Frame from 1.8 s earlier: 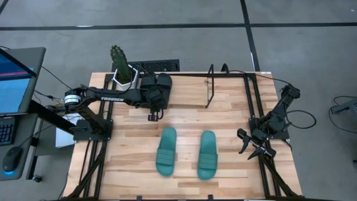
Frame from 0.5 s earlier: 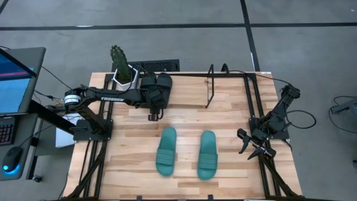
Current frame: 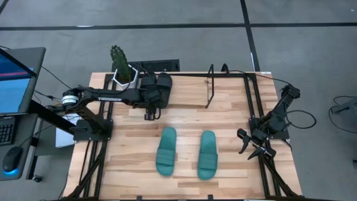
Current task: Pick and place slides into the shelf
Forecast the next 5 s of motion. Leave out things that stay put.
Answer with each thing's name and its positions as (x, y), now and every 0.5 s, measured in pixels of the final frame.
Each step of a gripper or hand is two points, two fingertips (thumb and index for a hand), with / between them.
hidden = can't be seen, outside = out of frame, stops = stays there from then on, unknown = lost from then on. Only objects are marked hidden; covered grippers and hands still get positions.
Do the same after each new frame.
teal slide sandal: (166, 151) (166, 151) (166, 151) (166, 151) (166, 151) (166, 151) (166, 151) (166, 151) (166, 151) (168, 148) (174, 138)
robot's left gripper: (157, 101)/(156, 108) (157, 96)/(158, 104) (154, 115)/(156, 123) (160, 135)/(162, 142) (170, 146)/(172, 152) (165, 156)/(167, 162) (166, 146)/(167, 154) (166, 144)/(165, 152) (166, 149)/(166, 157) (165, 155)/(165, 156) (171, 146)/(171, 146)

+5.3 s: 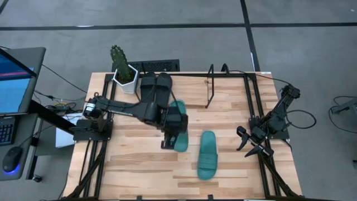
teal slide sandal: (179, 126) (181, 111) (182, 102) (182, 93) (181, 85) (180, 91) stops
robot's left gripper: (177, 133)/(177, 134) (179, 116)/(179, 116) (179, 106)/(179, 106) (180, 96)/(180, 96) (179, 88)/(179, 88) (179, 92)/(179, 92) (177, 91)/(177, 91) (177, 90)/(177, 90) (177, 88)/(176, 89) (178, 86)/(176, 89) (174, 84)/(173, 88)

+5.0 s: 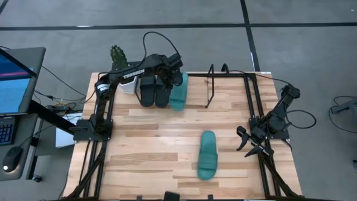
robot's left gripper: (174, 84)/(173, 88) (172, 110)/(171, 114) (189, 108)/(189, 113) (167, 100)/(170, 106) (164, 110)/(166, 117) (151, 100)/(151, 106) (147, 109)/(147, 114) (148, 114)/(147, 119) stops
robot's right gripper: (244, 157)/(238, 151) (242, 154)/(236, 148) (242, 138)/(237, 132) (268, 112)/(260, 108) (268, 117)/(261, 110) (245, 127)/(239, 119) (227, 134)/(226, 127) (217, 147)/(216, 141) (215, 155)/(214, 150) (213, 158)/(212, 153) (213, 162)/(213, 161)

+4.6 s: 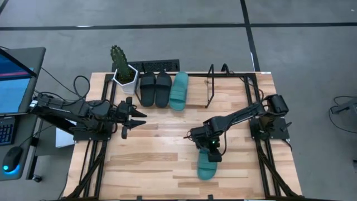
teal slide sandal: (208, 155) (211, 153) (215, 151) (207, 130) (196, 103) (197, 93) (198, 88) (199, 91) (201, 93) (200, 90) (198, 89)
robot's right gripper: (212, 159)/(212, 154) (214, 163)/(214, 163) (220, 160)/(220, 160) (213, 137)/(213, 137) (200, 112)/(200, 112) (200, 101)/(200, 101) (202, 95)/(202, 95) (202, 97)/(202, 97) (206, 101)/(206, 101) (205, 96)/(205, 96) (204, 96)/(204, 96)

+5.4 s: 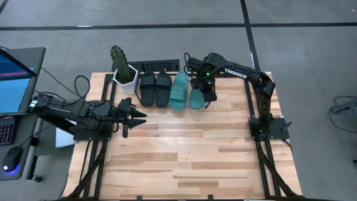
teal slide sandal: (197, 89) (198, 93) (197, 91) (197, 91) (197, 92) (197, 95) stops
robot's left gripper: (148, 116)/(148, 121) (148, 116)/(147, 121) (148, 117)/(147, 121) (147, 117)/(147, 122) (147, 117)/(147, 122) (147, 117)/(147, 122) (147, 117)/(147, 122) (124, 95)/(124, 101) (108, 93)/(108, 99) (122, 101)/(121, 106) (129, 114)/(127, 119)
robot's right gripper: (204, 95)/(204, 95) (205, 98)/(205, 98) (201, 95)/(201, 94) (201, 96)/(200, 96) (201, 97)/(201, 96) (200, 98)/(200, 95) (197, 93)/(197, 90) (180, 61)/(179, 57) (213, 88)/(212, 82) (229, 121)/(227, 115) (241, 135)/(238, 131)

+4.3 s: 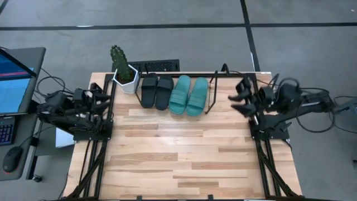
human hand: outside outside outside outside outside outside outside (0, 172)/(3, 164) (0, 168)/(5, 161) (1, 163)/(9, 156) (1, 158)/(12, 152)
robot's left gripper: (113, 96)/(113, 102) (128, 108)/(127, 113) (131, 122)/(129, 127) (133, 120)/(132, 125) (136, 122)/(136, 127) stops
robot's right gripper: (231, 104)/(229, 98) (233, 131)/(231, 126) (243, 141)/(239, 137) (241, 148)/(237, 144) (238, 150)/(234, 146) stops

